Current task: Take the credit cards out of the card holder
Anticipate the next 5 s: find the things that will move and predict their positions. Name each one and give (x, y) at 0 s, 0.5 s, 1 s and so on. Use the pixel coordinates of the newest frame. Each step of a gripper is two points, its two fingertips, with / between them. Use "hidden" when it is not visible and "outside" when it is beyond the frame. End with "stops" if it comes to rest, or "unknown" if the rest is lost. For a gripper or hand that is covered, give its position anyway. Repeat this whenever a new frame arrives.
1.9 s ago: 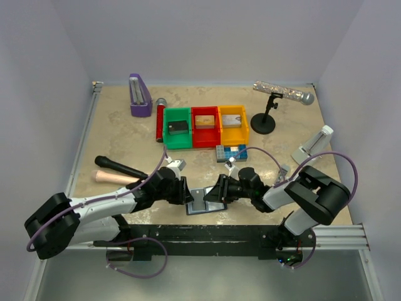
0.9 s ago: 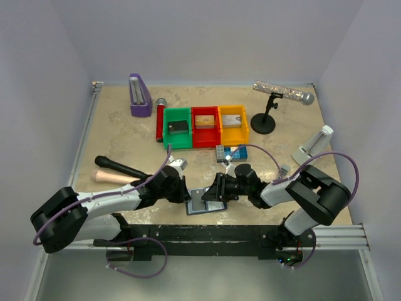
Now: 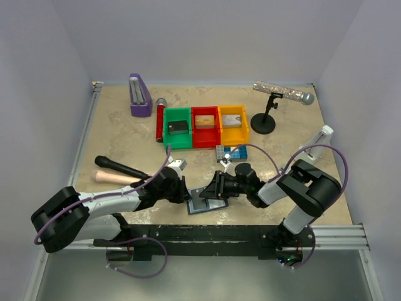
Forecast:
black credit card: (199, 199) (200, 199) (200, 199) (201, 201) (202, 201) (202, 201) (202, 201) (203, 201) (206, 200) (207, 199) (208, 197)

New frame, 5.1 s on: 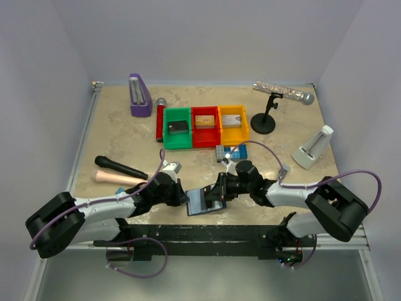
black credit card: (209, 197) (210, 198) (214, 195) (218, 195) (214, 215) (209, 221) (207, 220) (196, 204) (182, 184) (168, 167) (166, 163)
robot's left gripper: (188, 198)/(188, 198) (187, 199)/(187, 199) (186, 199)/(186, 199) (186, 188)/(194, 191) (192, 190)/(196, 200) (198, 201)/(199, 210) (200, 208)/(200, 212) (199, 213)/(199, 213) (170, 174)/(170, 174) (162, 163)/(162, 163) (159, 159)/(159, 159)
robot's right gripper: (205, 199)/(206, 199) (208, 201)/(208, 201) (214, 197)/(214, 197) (220, 193)/(220, 193) (217, 219)/(217, 219) (210, 223)/(210, 223) (207, 221)/(207, 221) (205, 224)/(208, 216) (225, 202)/(236, 191) (228, 207)/(239, 198) (225, 209)/(235, 200)

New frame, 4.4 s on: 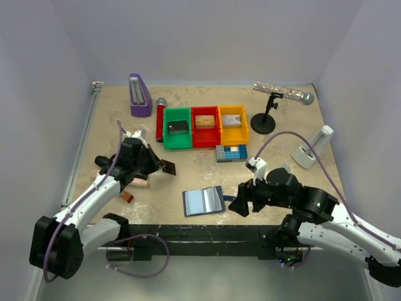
black credit card: (168, 167) (166, 164) stops
robot's left gripper: (164, 164)/(164, 164) (159, 158)/(159, 158) (159, 157)/(159, 157) (156, 153)/(156, 153) (155, 157)/(158, 156) (149, 154)/(155, 151) (161, 170)/(168, 169) (175, 196)/(181, 195) (177, 199)/(183, 198) (180, 198)/(186, 197) (187, 197)/(193, 196)
robot's right gripper: (229, 207)/(240, 198) (225, 209)/(235, 200) (224, 209)/(235, 200) (223, 209)/(234, 200) (223, 209)/(234, 200) (224, 209)/(235, 200) (222, 205)/(237, 198) (227, 200)/(242, 200) (227, 200)/(233, 200) (231, 199)/(231, 199) (232, 204)/(232, 204)

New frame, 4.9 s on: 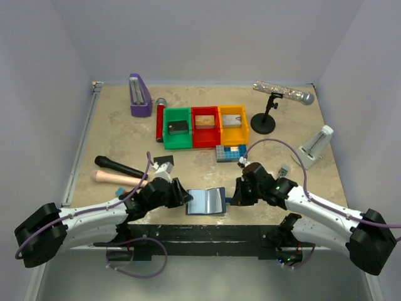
robot's left gripper: (186, 198)/(192, 197) (190, 199)/(196, 198) (193, 199)/(199, 199) (198, 200)/(203, 200) (200, 200)/(205, 200) (197, 199)/(202, 199) (186, 197)/(191, 197) (190, 192)/(194, 192) (200, 195)/(200, 195) (197, 200)/(197, 200) (198, 200)/(198, 200)
robot's right gripper: (232, 203)/(232, 203) (232, 204)/(232, 204) (232, 205)/(232, 205) (232, 206)/(232, 206) (232, 207)/(232, 207) (233, 207)/(233, 207) (236, 204)/(242, 204) (227, 197)/(234, 195) (211, 198)/(216, 198) (206, 199)/(211, 200) (206, 201)/(211, 201)

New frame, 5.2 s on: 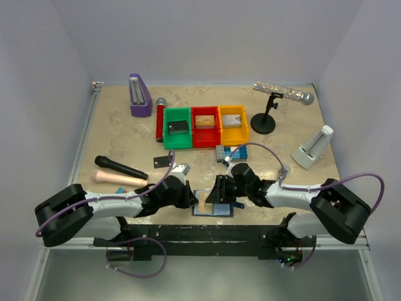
robot's left gripper: (198, 200)/(198, 200) (197, 201)/(197, 201) (198, 201)/(198, 201) (197, 200)/(197, 200) (197, 200)/(197, 200) (196, 202)/(196, 202) (196, 201)/(196, 201) (195, 201)/(195, 201) (190, 202)/(192, 203) (190, 201)/(191, 201) (193, 199)/(193, 199)

